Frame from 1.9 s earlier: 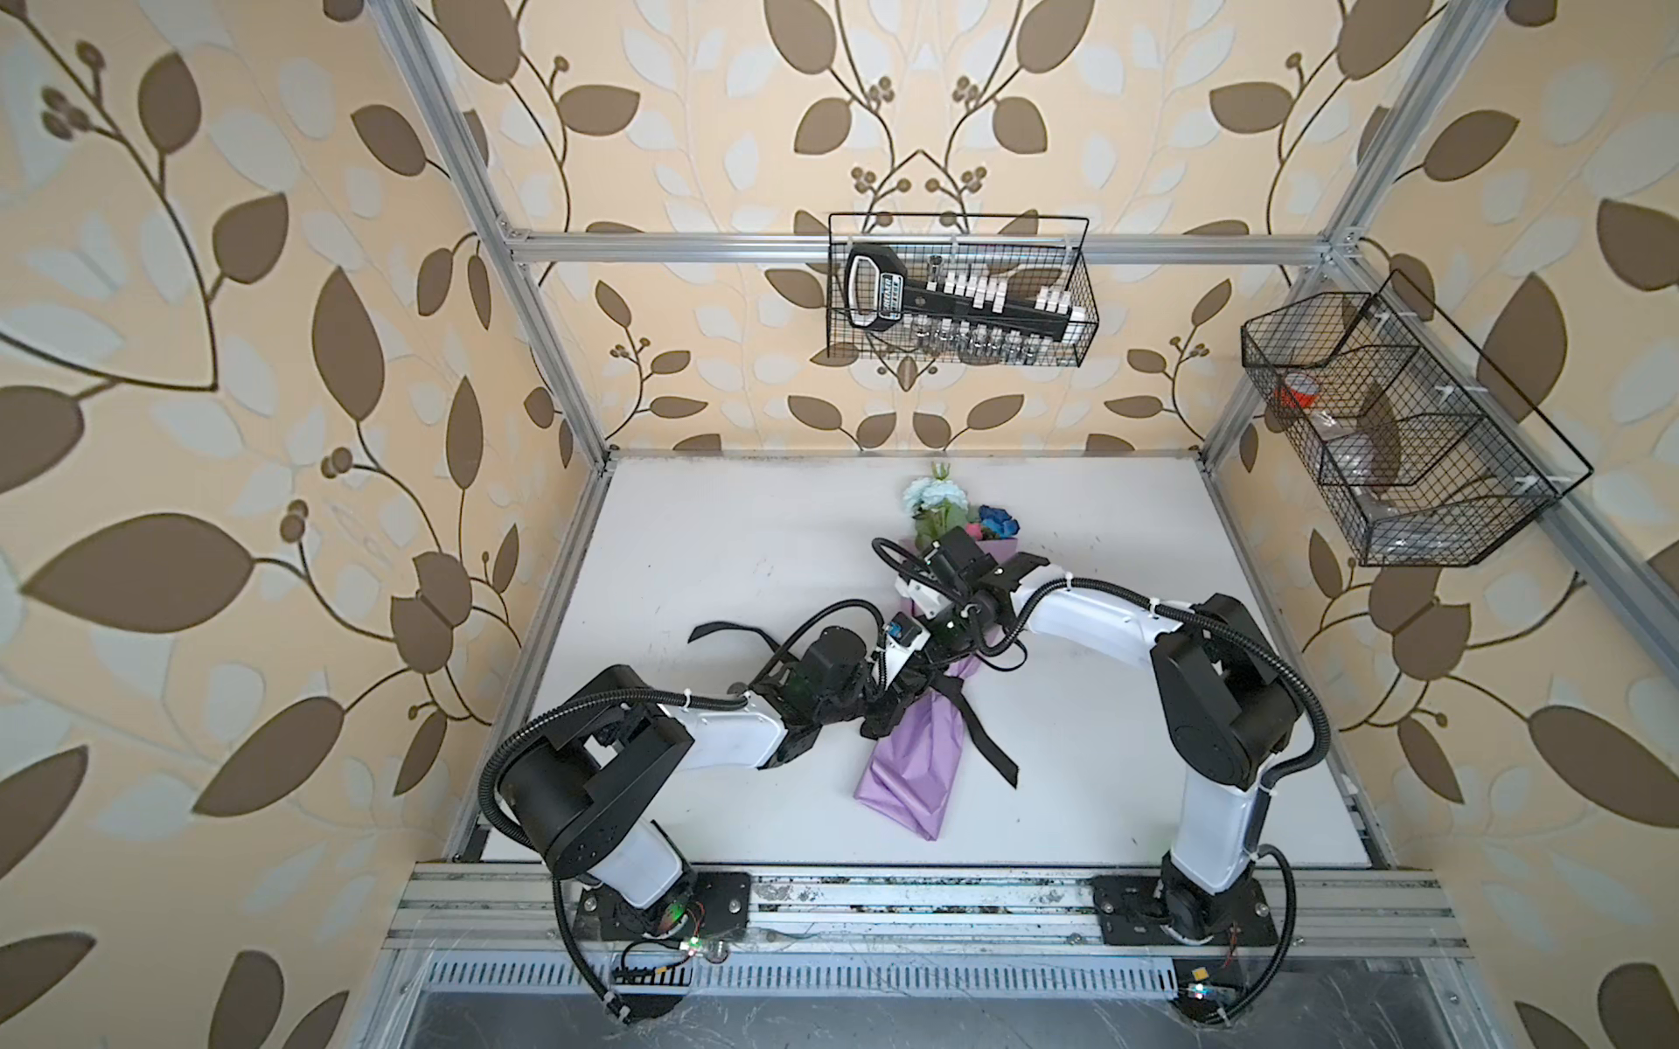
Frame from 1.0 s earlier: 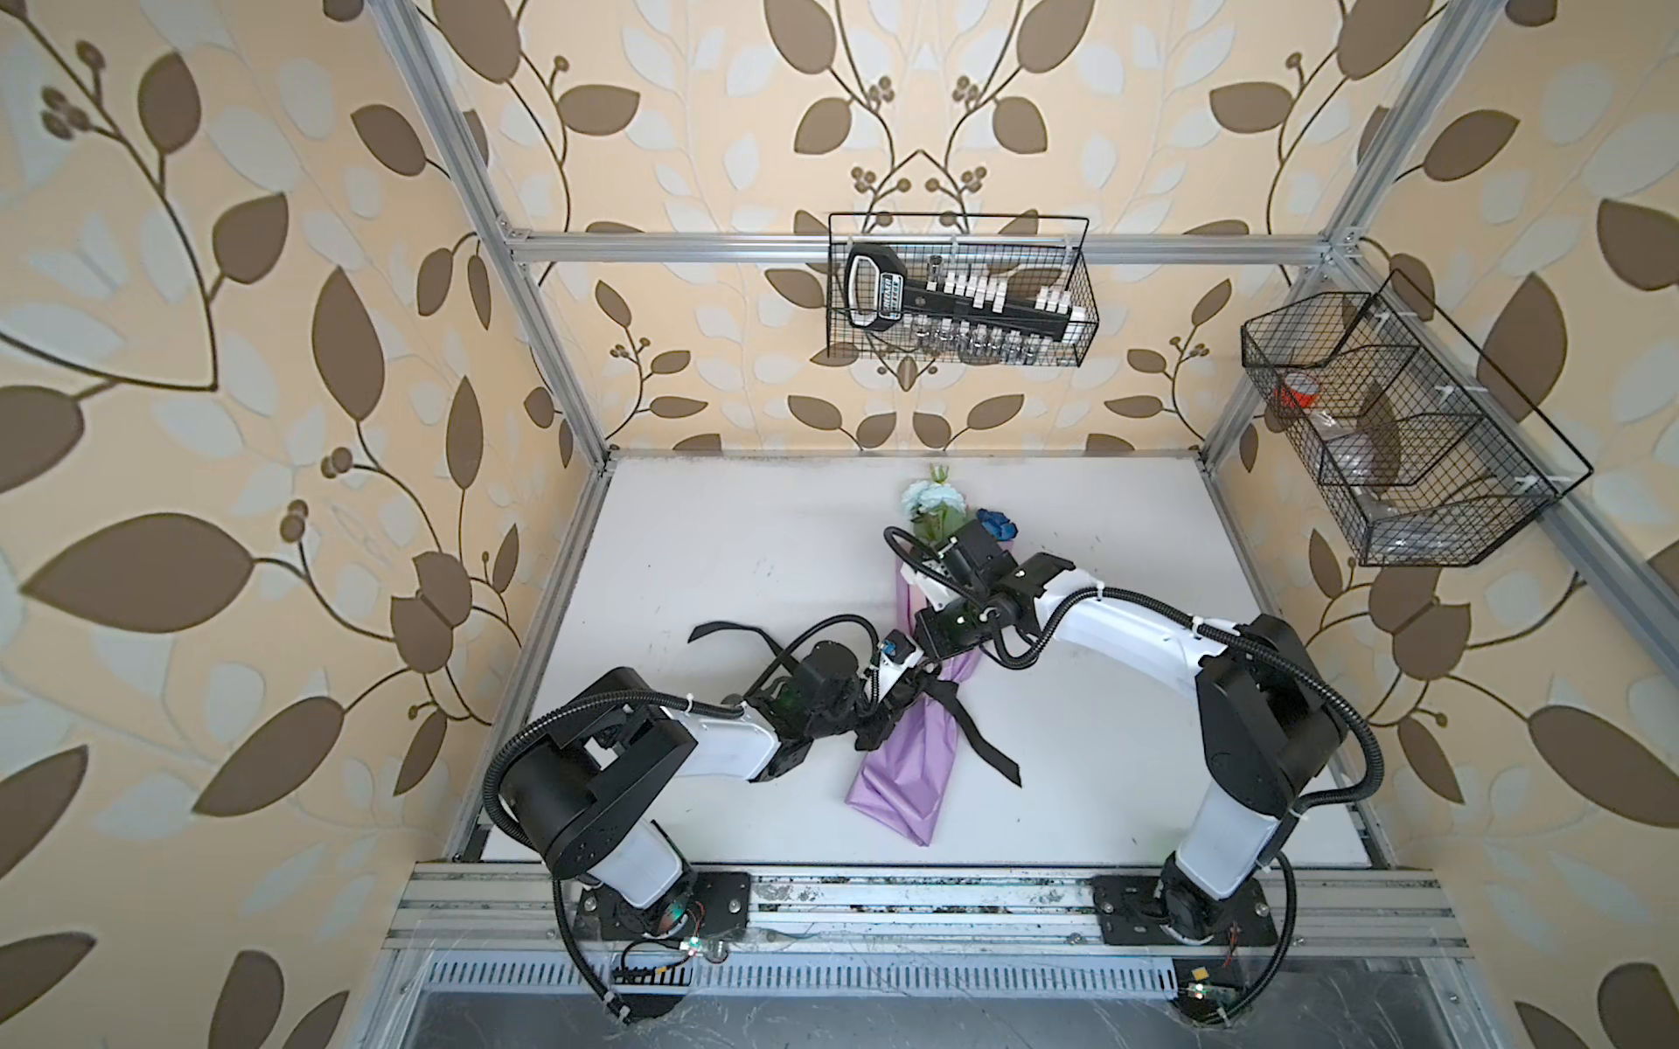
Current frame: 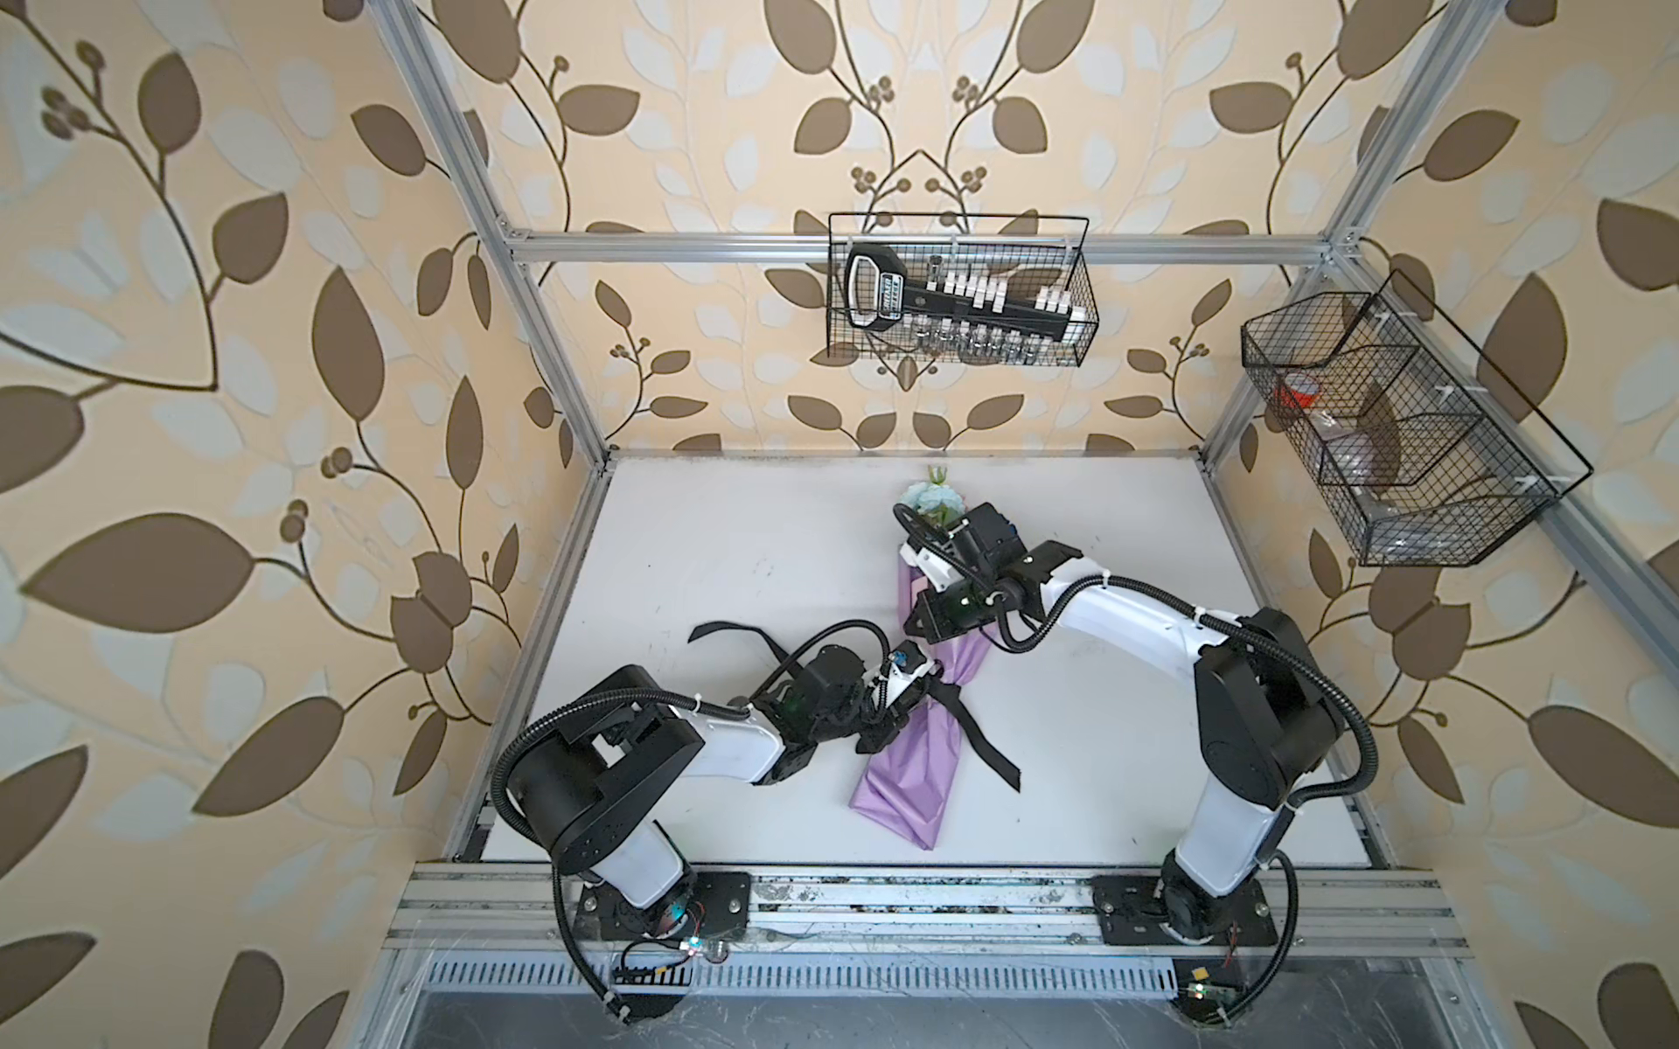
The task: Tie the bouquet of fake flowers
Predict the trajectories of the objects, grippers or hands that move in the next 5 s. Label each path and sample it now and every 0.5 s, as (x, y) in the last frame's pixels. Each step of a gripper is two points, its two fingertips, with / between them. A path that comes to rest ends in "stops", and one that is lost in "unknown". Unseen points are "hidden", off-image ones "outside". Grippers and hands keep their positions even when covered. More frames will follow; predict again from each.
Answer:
robot's left gripper: (919, 693)/(919, 693) (923, 694)/(924, 694) (923, 693)/(923, 693) (923, 693)/(923, 694) (923, 695)/(923, 695) (924, 694)/(924, 694) (924, 694)/(924, 694) (927, 684)/(929, 687) (905, 655)/(937, 697) (855, 668)/(891, 700) (868, 687)/(897, 713)
robot's right gripper: (904, 630)/(907, 629) (889, 658)/(896, 656) (893, 660)/(905, 655) (896, 657)/(909, 652) (899, 660)/(915, 653) (902, 666)/(914, 660) (911, 670)/(913, 669) (918, 647)/(919, 647) (928, 636)/(930, 635) (937, 632)/(938, 632) (948, 635)/(949, 635)

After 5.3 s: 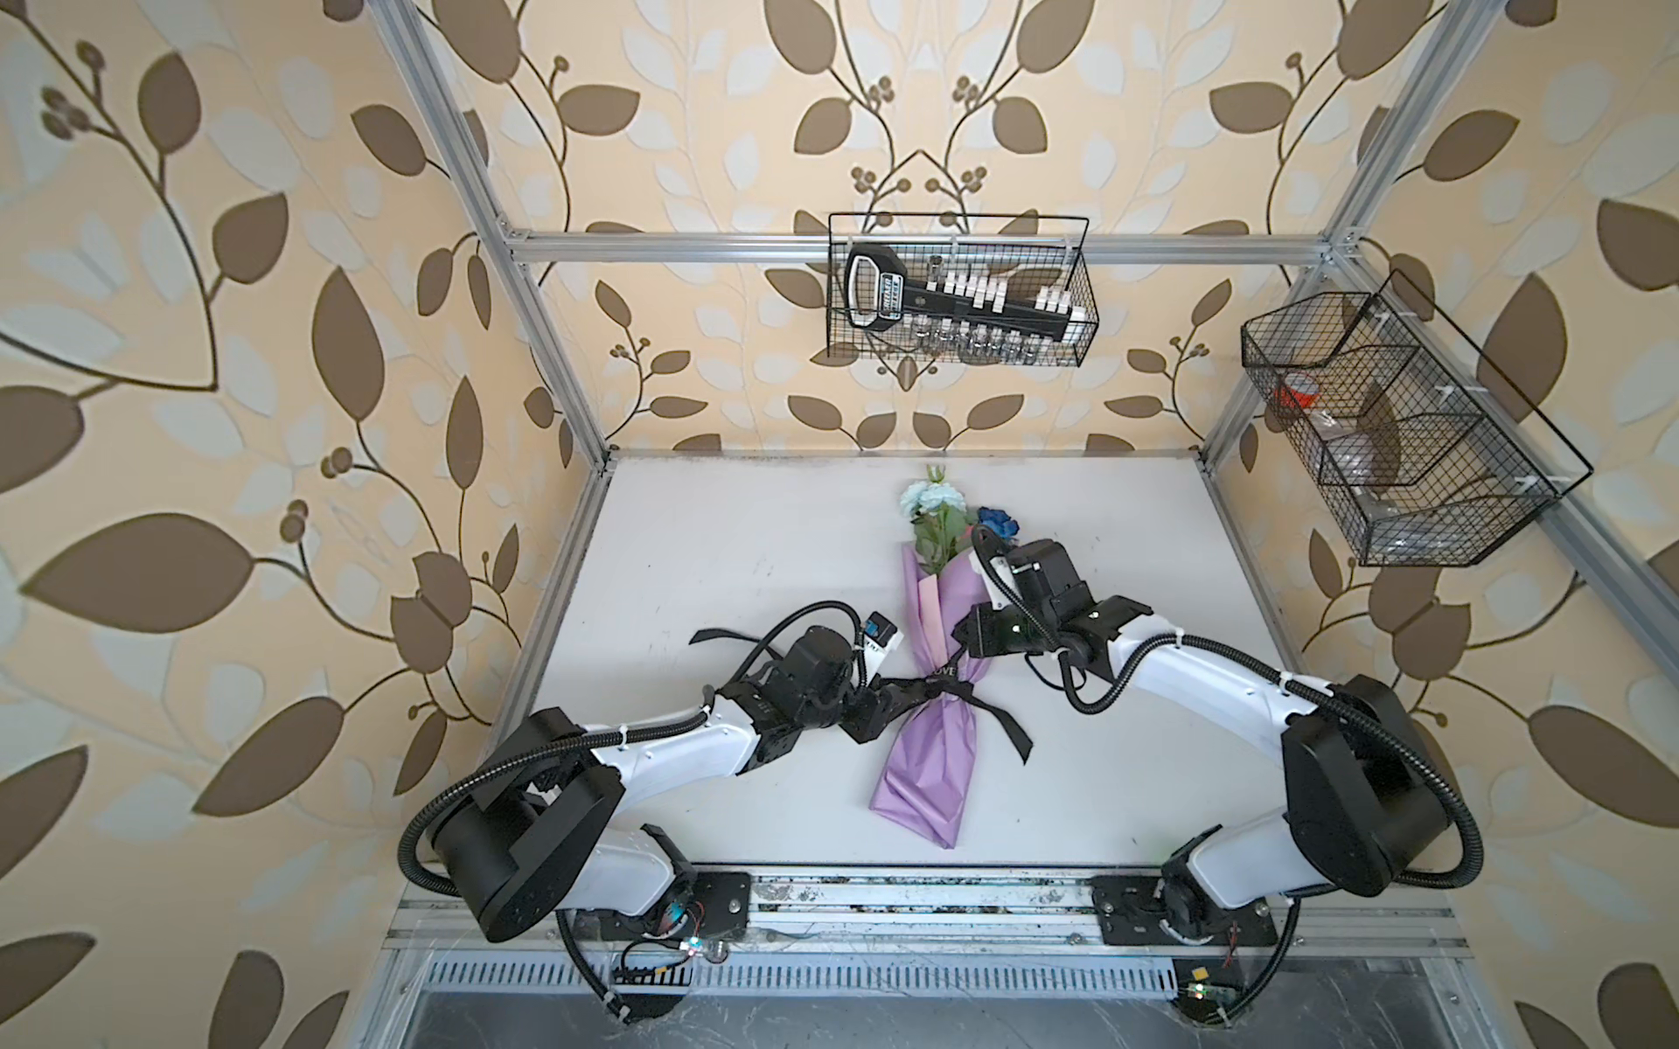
robot's right gripper: (956, 630)/(958, 630) (976, 634)/(977, 634) (985, 644)/(986, 644) (984, 643)/(986, 644) (982, 642)/(984, 643) (983, 640)/(984, 640) (981, 640)/(983, 640) (985, 633)/(987, 633) (1001, 637)/(1002, 637) (1023, 647)/(1024, 648) (1047, 666)/(1048, 666)

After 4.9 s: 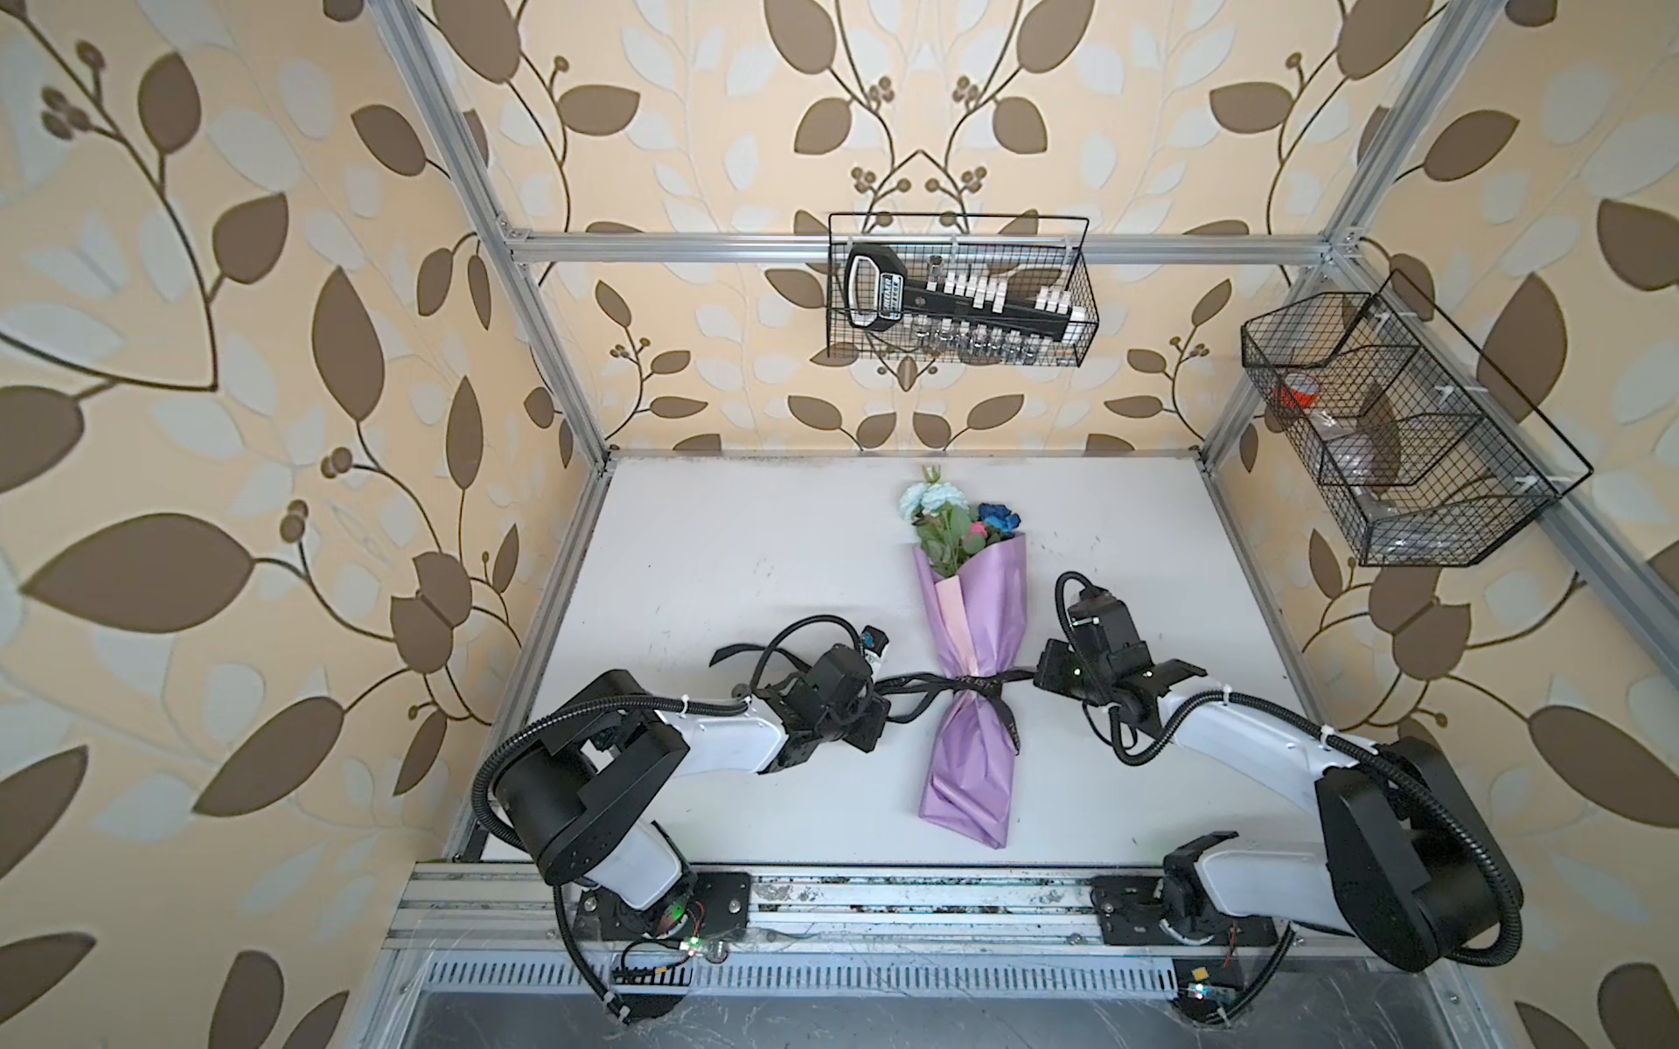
robot's right gripper: (1044, 664)/(1046, 664) (1049, 668)/(1051, 668) (1049, 660)/(1051, 660) (1035, 637)/(1037, 637) (1030, 620)/(1054, 623) (976, 707)/(1001, 702) (979, 707)/(1005, 701) (984, 702)/(991, 700) (989, 713)/(990, 713) (1000, 749)/(1001, 749) (1008, 763)/(1010, 763)

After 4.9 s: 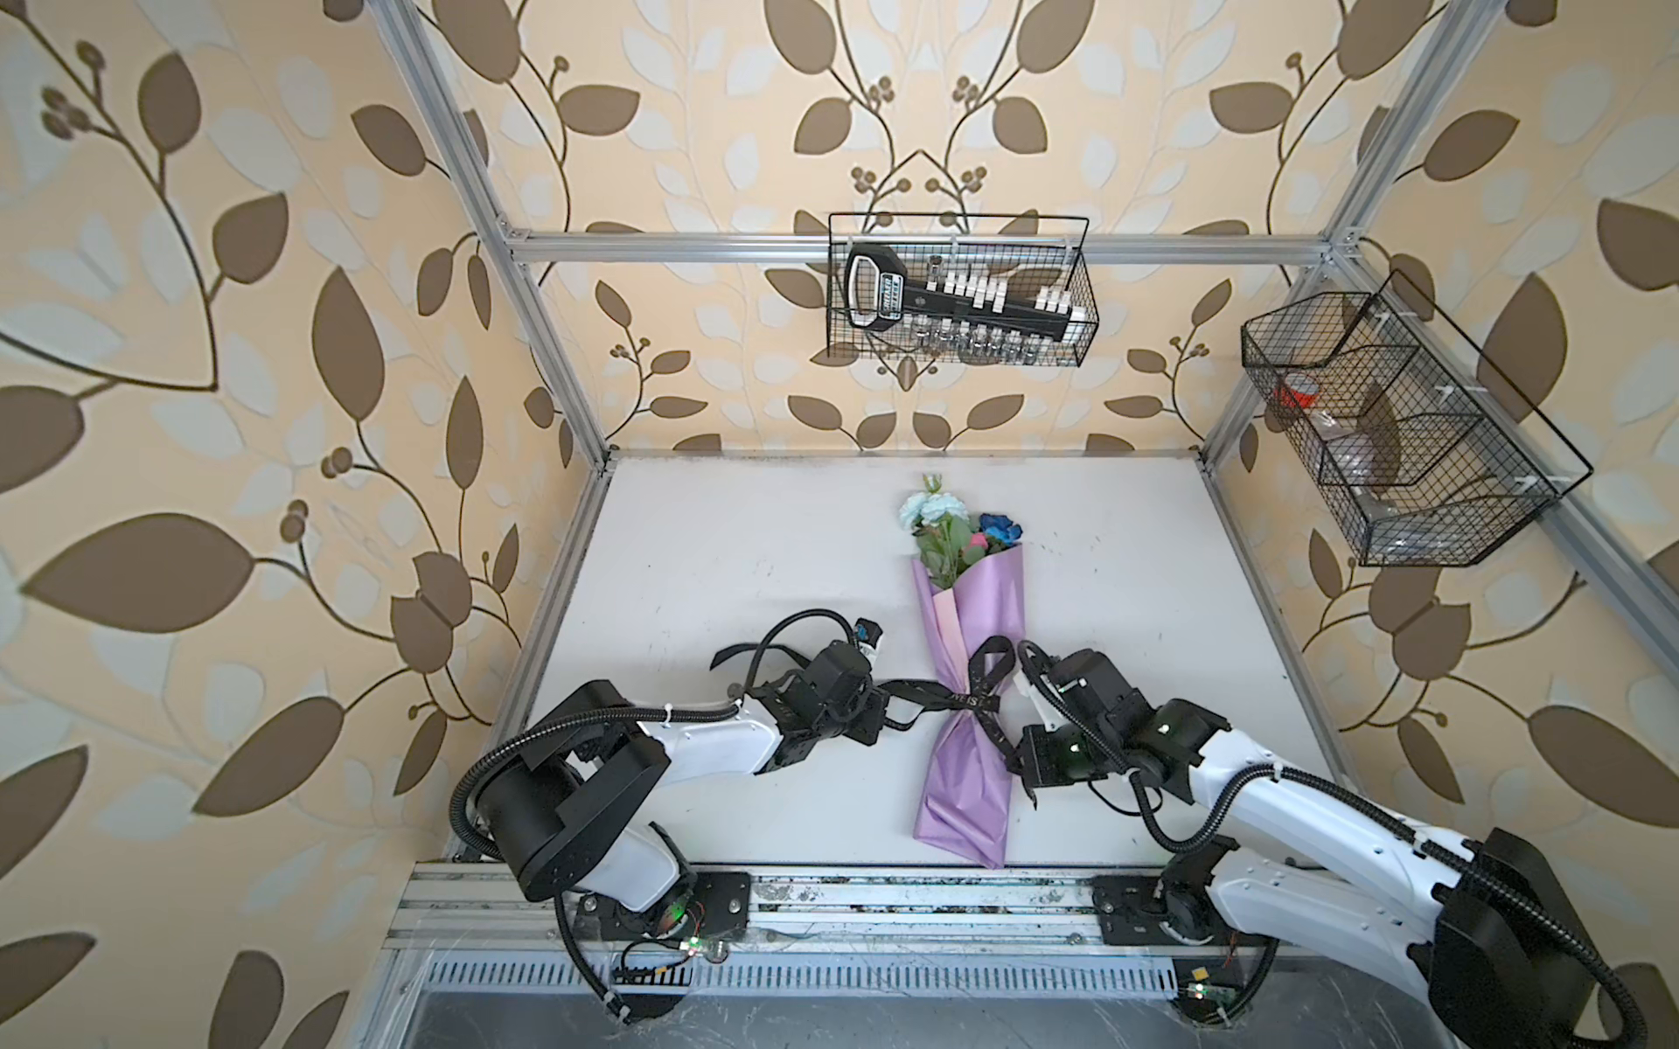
robot's right gripper: (1007, 766)/(1009, 766) (1008, 758)/(1009, 758) (1014, 777)/(1031, 777) (982, 666)/(997, 667) (961, 659)/(980, 659) (957, 661)/(980, 661) (965, 660)/(969, 660) (972, 645)/(974, 645) (1018, 660)/(1019, 661) (1044, 654)/(1045, 655) (1055, 655)/(1056, 655)

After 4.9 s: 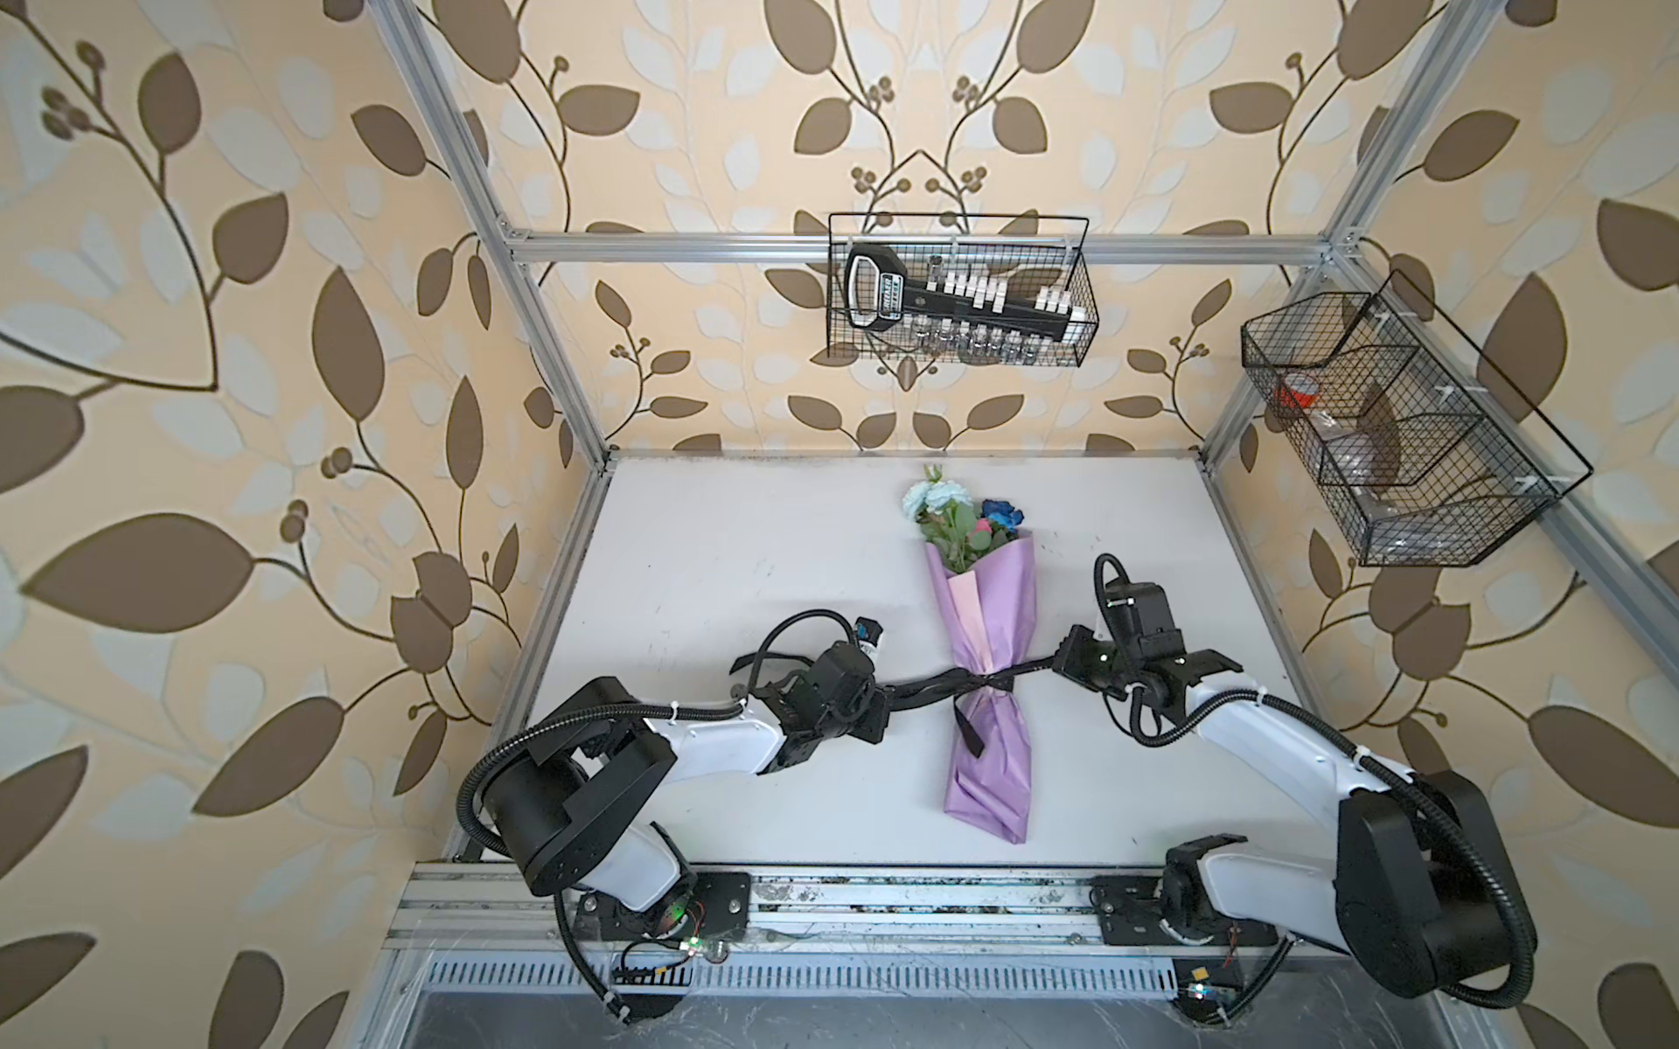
fake flower bouquet in purple wrap: (984, 653) (976, 637) (970, 630) (964, 623) stops
robot's left gripper: (882, 694)/(882, 694) (867, 681)/(867, 681) (846, 659)/(847, 659) (863, 672)/(863, 672) (871, 685)/(873, 685) (817, 643)/(866, 648) (794, 618)/(859, 630) (671, 605)/(743, 593) (661, 637)/(728, 630) (675, 622)/(738, 621) (689, 602)/(748, 605)
robot's right gripper: (1057, 656)/(1059, 656) (1045, 643)/(1046, 644) (1018, 603)/(1019, 603) (1028, 612)/(1029, 612) (1008, 611)/(1030, 614) (1013, 628)/(1041, 630) (1059, 606)/(1106, 616) (1124, 623)/(1195, 648) (1139, 620)/(1212, 645) (1168, 609)/(1240, 641) (1172, 616)/(1240, 649)

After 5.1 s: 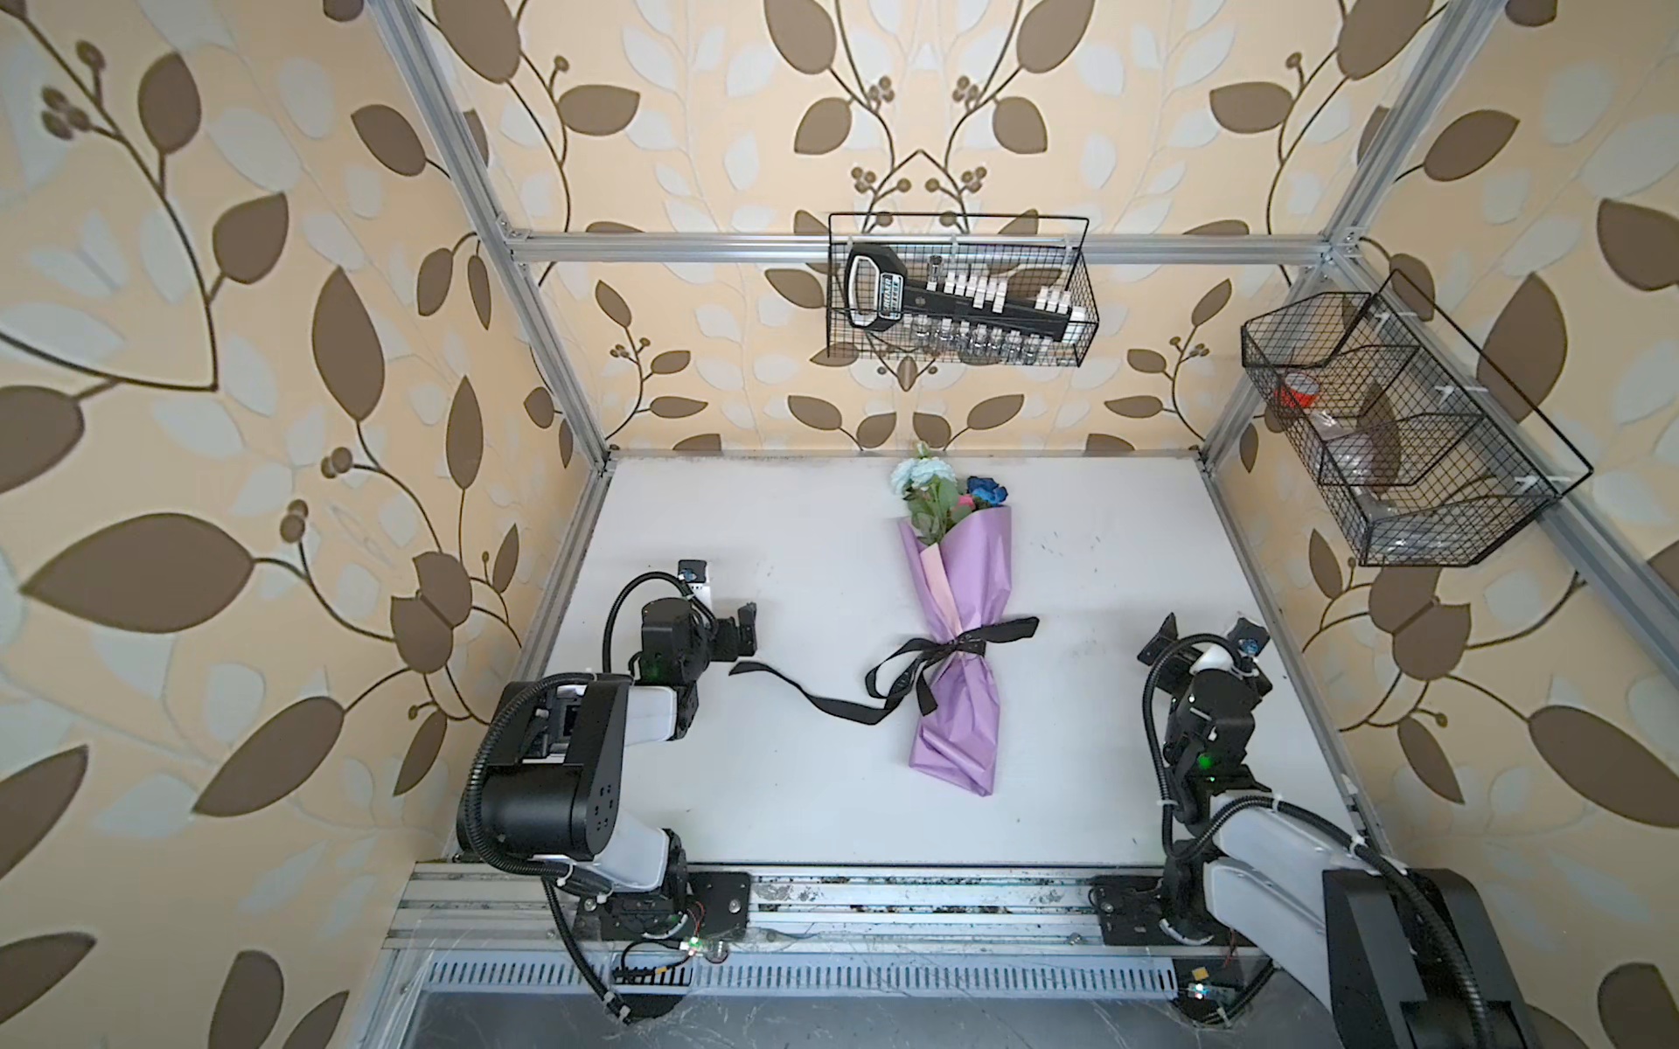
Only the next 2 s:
robot's right gripper: (1170, 617)/(1239, 650) (1150, 607)/(1218, 630) (1118, 609)/(1184, 621) (1088, 594)/(1149, 590) (1083, 596)/(1143, 590)

